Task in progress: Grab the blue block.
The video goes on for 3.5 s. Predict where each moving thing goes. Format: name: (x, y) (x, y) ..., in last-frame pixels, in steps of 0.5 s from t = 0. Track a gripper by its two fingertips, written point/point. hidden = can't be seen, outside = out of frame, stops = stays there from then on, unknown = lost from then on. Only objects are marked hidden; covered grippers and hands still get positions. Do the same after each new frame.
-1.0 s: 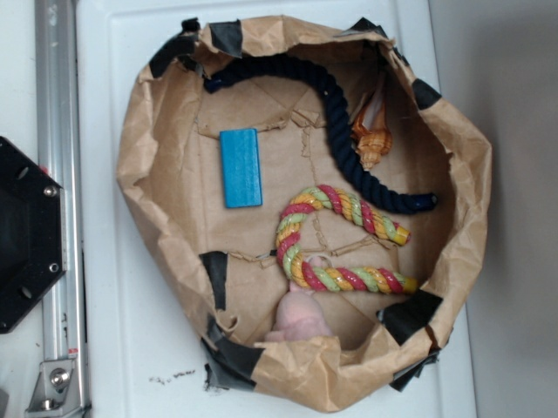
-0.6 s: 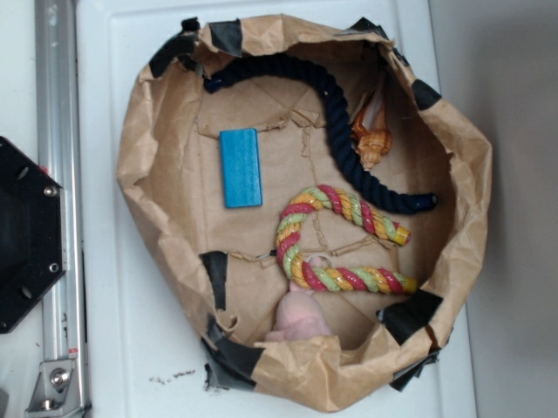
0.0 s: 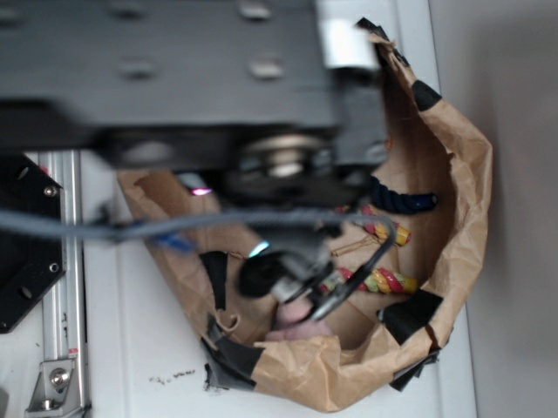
blue block: hidden (241, 167) (242, 168) (245, 169) (270, 172) (265, 173) (247, 172) hidden
multicolored twisted rope: (337, 241) (337, 241) (338, 242) (342, 245) (347, 250) stops
robot's right gripper: (194, 158)/(265, 239) (200, 139)/(282, 163) (189, 140)/(266, 148) (206, 157)/(279, 162) (232, 164)/(292, 167) (235, 165)/(286, 168) (253, 121)/(308, 154) (311, 108)/(340, 179)

